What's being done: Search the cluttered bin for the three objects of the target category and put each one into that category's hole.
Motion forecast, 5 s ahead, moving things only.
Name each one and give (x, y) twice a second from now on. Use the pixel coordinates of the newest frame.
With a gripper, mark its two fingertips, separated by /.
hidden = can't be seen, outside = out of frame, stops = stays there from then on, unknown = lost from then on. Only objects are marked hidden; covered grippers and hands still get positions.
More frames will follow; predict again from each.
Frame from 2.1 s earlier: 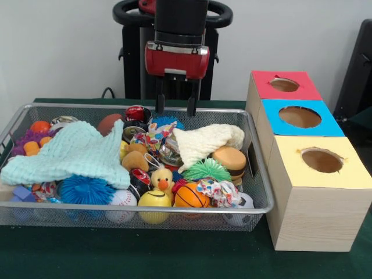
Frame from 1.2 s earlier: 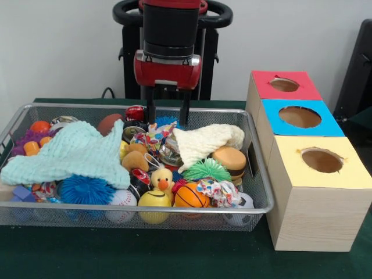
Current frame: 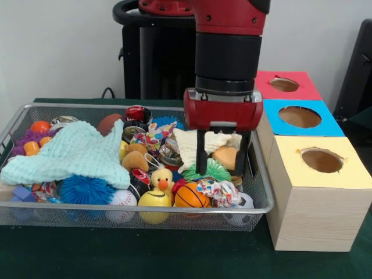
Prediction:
crumpled colorful paper: (219, 192) (219, 192) (219, 192) (219, 192) (219, 192) (219, 192) (219, 192) (219, 192) (219, 192) (222, 192) (226, 189)
gripper: (230, 172)/(203, 172) (232, 203)/(205, 203) (233, 215)/(207, 215) (234, 215)/(209, 215) (241, 207)/(215, 208) (243, 198)/(217, 199) (242, 198)/(215, 199) (230, 196)/(204, 196) (209, 192)/(184, 192) (195, 190)/(172, 189) (209, 189)/(186, 189)

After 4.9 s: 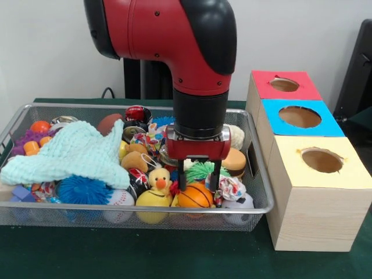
crumpled colorful paper: (226, 189) (228, 188) (228, 188) (229, 187) (230, 185) (231, 184) (231, 184) (226, 185) (225, 184) (221, 180) (225, 170)
small orange basketball: (195, 199) (200, 200) (201, 201) (201, 201) (203, 201) (205, 201) (205, 201) (204, 201) (202, 201) (189, 200) (201, 201)
gripper: (207, 190)/(184, 190) (219, 187)/(196, 188) (236, 186)/(213, 188) (239, 186)/(216, 188) (245, 188)/(223, 191) (250, 191)/(229, 194) (244, 194)/(229, 196) (238, 193)/(238, 193) (238, 192)/(238, 192) (240, 187)/(240, 187) (245, 176)/(245, 176)

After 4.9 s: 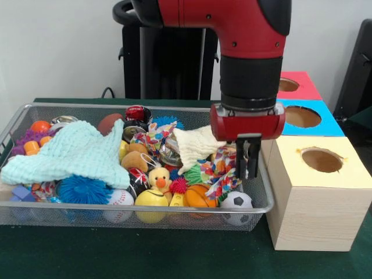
crumpled colorful paper: (223, 173) (246, 145) (298, 125) (329, 134) (335, 145) (324, 152) (322, 152) (320, 152) (318, 150) (316, 148) (324, 150)
gripper: (243, 180)/(243, 180) (268, 154)/(268, 154) (327, 128)/(327, 128) outside (367, 148)/(367, 148) (345, 160)/(345, 160) (346, 161)/(346, 161) (355, 156)/(330, 159) (349, 154)/(324, 157) (350, 146)/(325, 149) (358, 138)/(332, 141)

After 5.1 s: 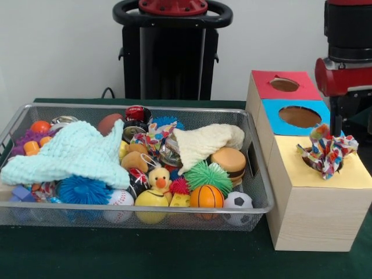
gripper: (363, 133)/(336, 136) (367, 122)/(339, 125) (336, 120)/(333, 120) (320, 120)/(320, 120) (311, 133)/(311, 133) (307, 141)/(307, 141) (312, 137)/(312, 137) (319, 139)/(319, 139) (323, 145)/(323, 145) (328, 151)/(328, 151) (319, 161)/(319, 161)

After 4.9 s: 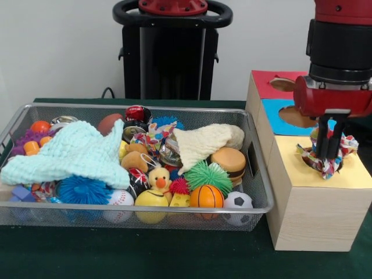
crumpled colorful paper: (327, 151) (328, 151) (328, 151) (326, 153) (326, 154) (326, 154) (326, 154) (327, 152) (326, 154) (327, 161) (326, 166)
gripper: (321, 159)/(321, 159) (316, 165)/(316, 165) (321, 161)/(321, 161) (316, 168)/(316, 168) (316, 171)/(316, 171) (316, 171)/(316, 171) (314, 167)/(314, 167) (315, 162)/(315, 162) (313, 164)/(313, 164) (304, 173)/(304, 173) (300, 186)/(300, 186)

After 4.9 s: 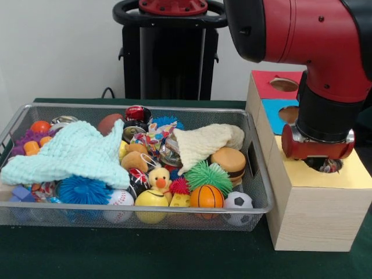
gripper: (300, 184)/(300, 184) (301, 185)/(301, 185) (315, 167)/(315, 167) (329, 151)/(329, 151) (345, 131)/(345, 131) (343, 110)/(343, 110) (321, 95)/(321, 95) (254, 116)/(254, 116) (190, 159)/(190, 159) (162, 159)/(162, 159) (166, 117)/(164, 117)

